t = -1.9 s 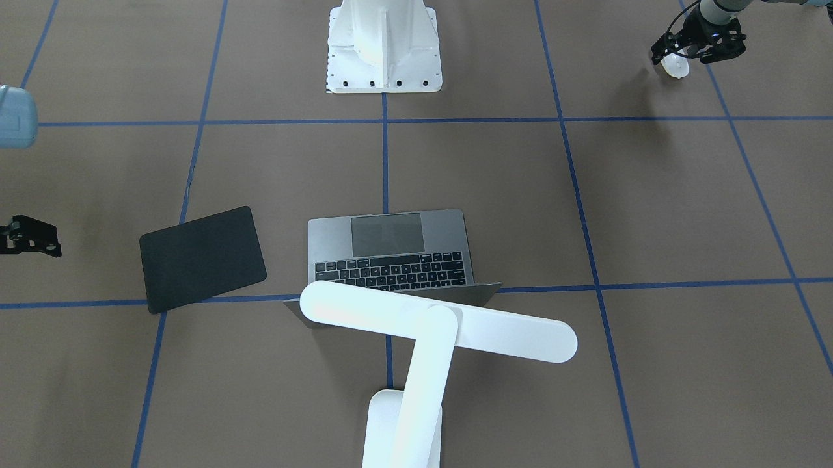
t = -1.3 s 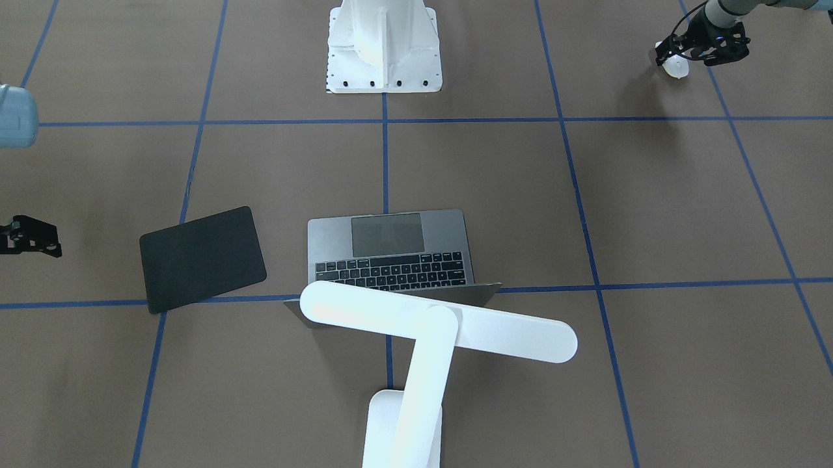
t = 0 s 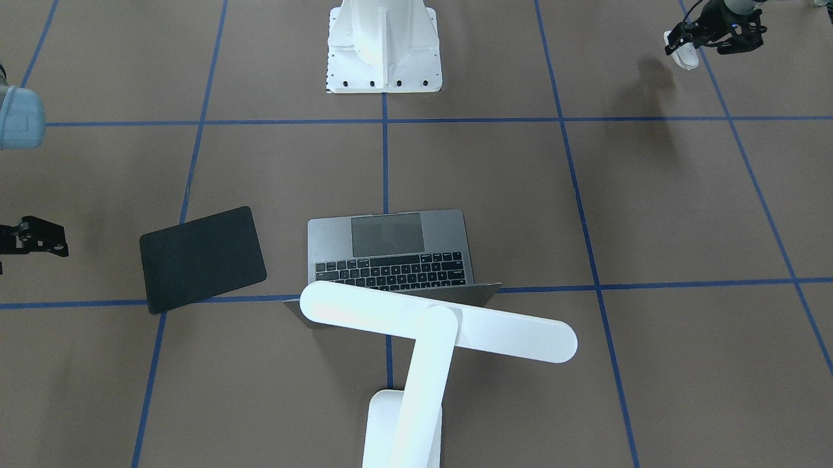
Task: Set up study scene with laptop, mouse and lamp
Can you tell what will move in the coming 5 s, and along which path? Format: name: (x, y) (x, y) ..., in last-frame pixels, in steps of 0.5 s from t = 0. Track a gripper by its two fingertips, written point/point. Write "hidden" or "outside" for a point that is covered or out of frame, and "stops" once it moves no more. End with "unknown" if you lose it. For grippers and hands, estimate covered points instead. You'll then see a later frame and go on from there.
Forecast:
white computer mouse: (682, 51) (648, 64) (612, 79) (562, 109) (502, 138) (410, 165) (347, 192) (287, 220) (247, 231) (228, 223) (228, 231)
robot's left gripper: (687, 51)/(666, 54) (661, 53)/(641, 51) (620, 82)/(601, 78) (583, 114)/(561, 110) (514, 138)/(489, 133) (425, 162)/(398, 158) (341, 195)/(311, 193) (292, 228)/(262, 227) (267, 230)/(237, 229) (246, 224)/(215, 224) (242, 229)/(210, 228)
robot's right gripper: (57, 263)/outside (63, 263)/(3, 278) (72, 272)/(13, 286) (74, 274)/(17, 287) (76, 274)/(18, 287) (76, 273)/(18, 287) (59, 273)/(1, 285) (33, 273)/outside stops

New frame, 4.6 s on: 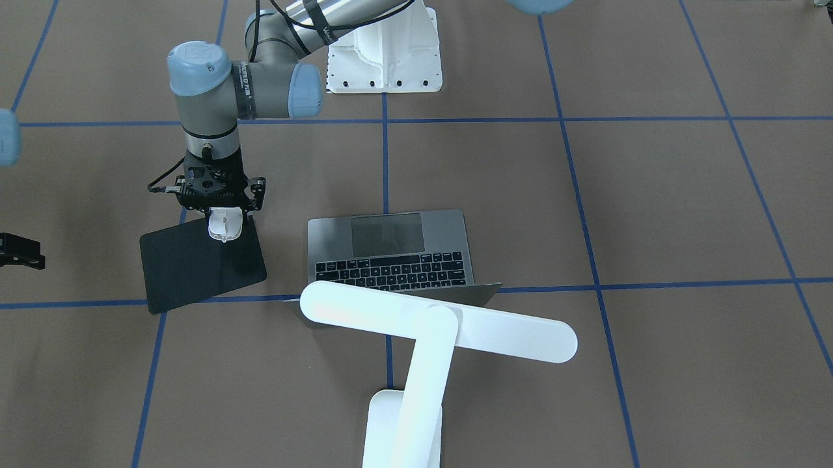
white computer mouse: (225, 222) (229, 232) (232, 241) stops
robot's left gripper: (245, 224)/(214, 224) (243, 230)/(211, 229) (246, 231)/(205, 230) (243, 231)/(196, 229) (264, 222)/(216, 221) (387, 233)/(340, 229) (575, 242)/(530, 230) (766, 239)/(715, 222) outside/(814, 212) outside outside
robot's right gripper: (33, 274)/outside (33, 274)/outside (32, 274)/outside (32, 274)/outside (30, 275)/outside (9, 277)/outside (5, 278)/outside outside outside outside outside

